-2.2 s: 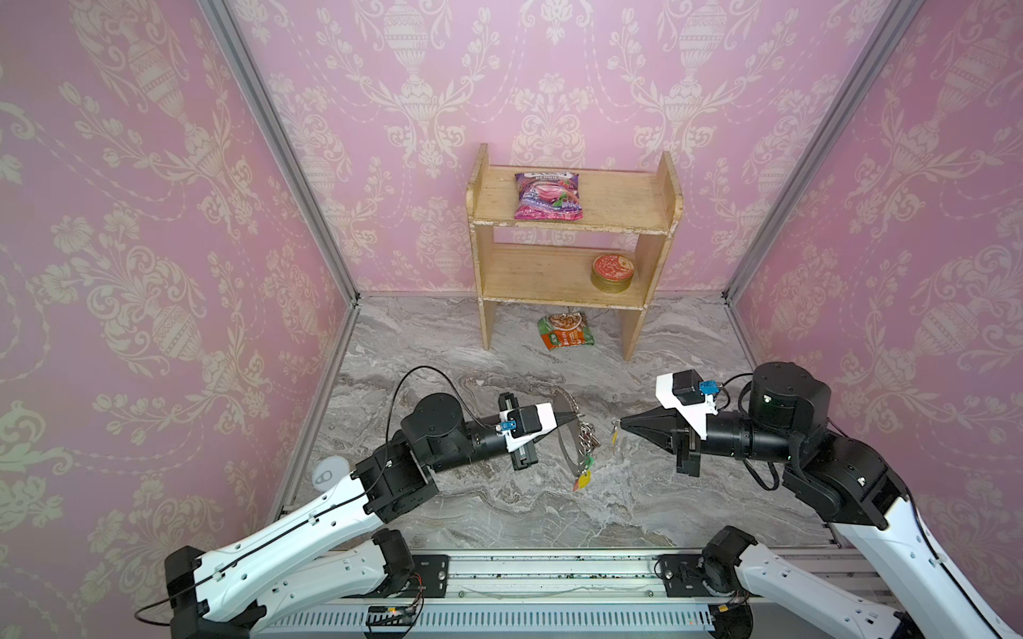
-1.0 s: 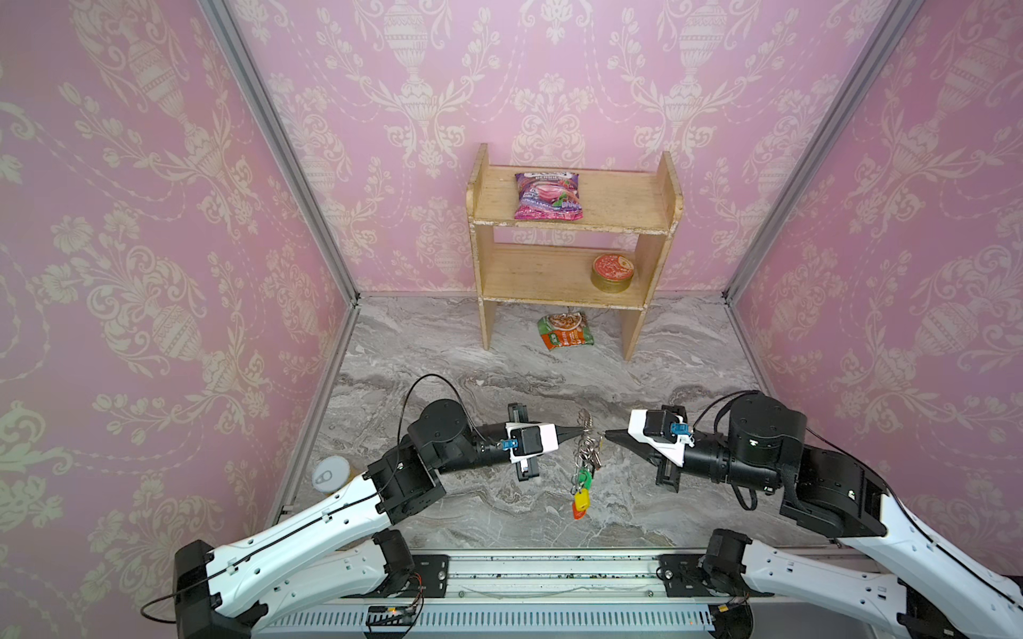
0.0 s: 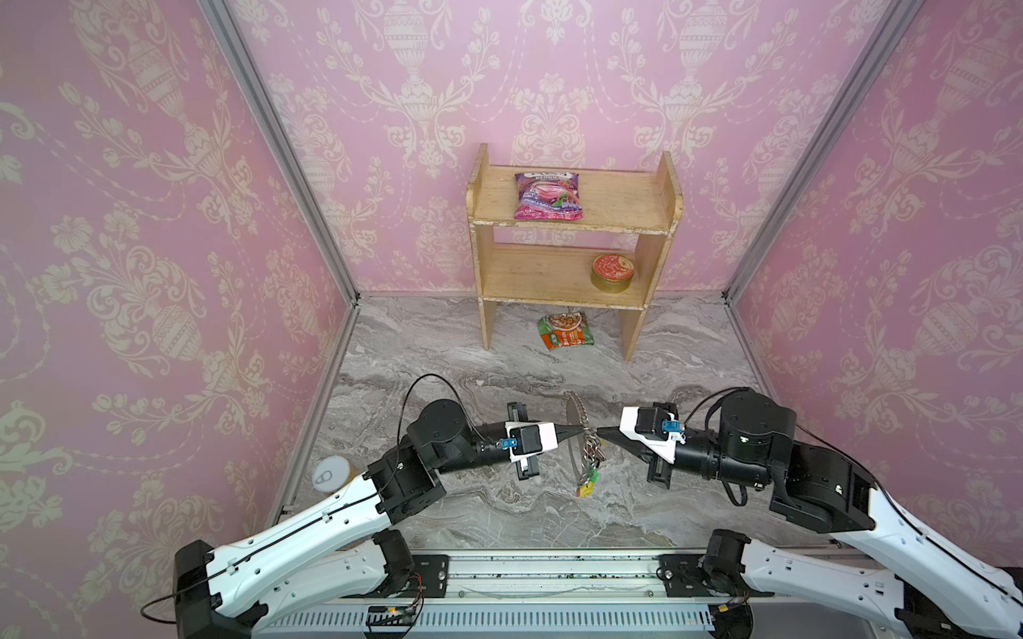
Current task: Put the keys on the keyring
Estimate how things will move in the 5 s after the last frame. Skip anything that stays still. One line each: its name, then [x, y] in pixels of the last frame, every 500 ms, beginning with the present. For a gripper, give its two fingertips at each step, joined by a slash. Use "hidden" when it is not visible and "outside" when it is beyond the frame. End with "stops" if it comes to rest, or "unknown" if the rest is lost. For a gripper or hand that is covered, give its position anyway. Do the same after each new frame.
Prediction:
large metal keyring with tagged keys: [583, 441] [581, 440] [579, 442] [578, 448] [584, 445] [592, 436] [597, 430] stops
small key with yellow tag: [595, 436] [596, 431] [596, 425] [599, 423] [606, 423] [613, 417] [615, 420] [613, 418] stops
robot's left gripper: [582, 429]/[583, 430] [582, 427]/[582, 428] [581, 426]/[581, 427] [579, 429]/[579, 430] [587, 425]/[588, 426] [593, 412]/[593, 413] stops
robot's right gripper: [598, 432]/[598, 432] [598, 427]/[598, 427] [600, 422]/[600, 422] [601, 416]/[601, 416] [612, 425]/[612, 425] [619, 419]/[619, 419] [617, 416]/[617, 416] [616, 410]/[616, 410] stops

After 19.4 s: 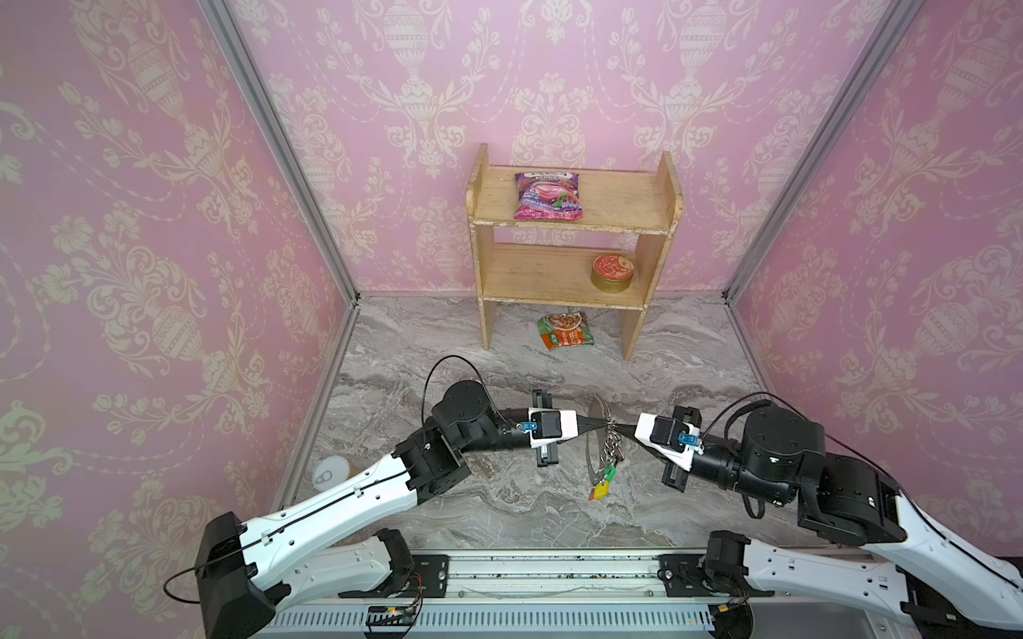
robot's right gripper: [614, 429]/[614, 429] [615, 428]/[615, 428] [615, 427]/[615, 427] [616, 428]/[618, 424] [621, 430]/[624, 422] [637, 428]/[643, 416] [620, 420]/[624, 413] [625, 424]/[629, 416] [615, 419]/[617, 414] stops

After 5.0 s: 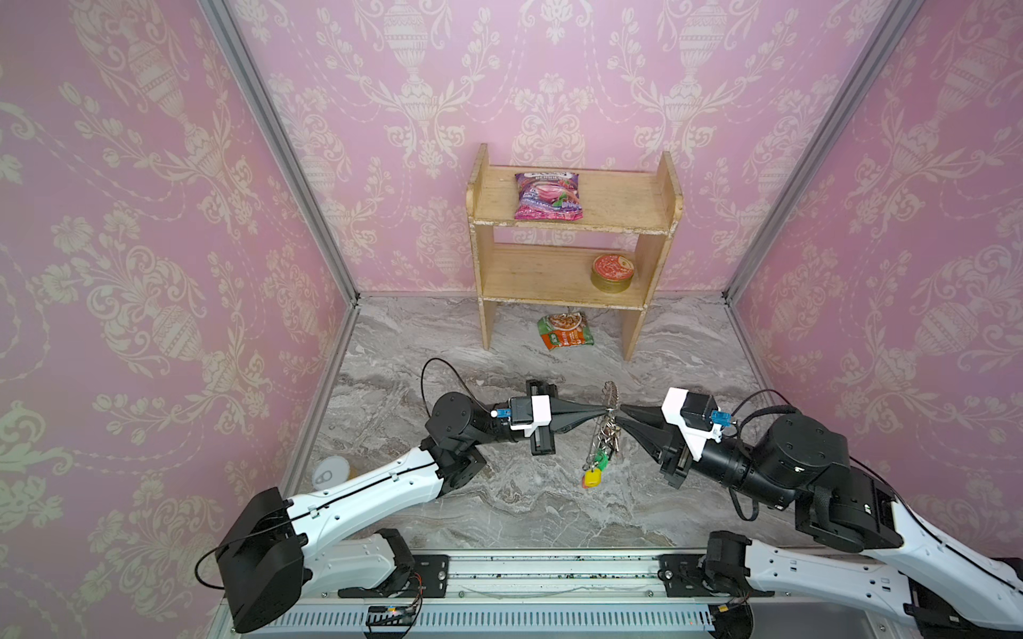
robot's right gripper: [614, 418]/[618, 409] [616, 419]/[620, 410] [613, 420]/[616, 411] [611, 421]/[613, 415] [609, 423]/[611, 418] [608, 421]/[608, 421] [597, 423]/[597, 423] [621, 429]/[625, 419] [625, 434]/[628, 422] [622, 432]/[625, 421] [612, 428]/[615, 418]

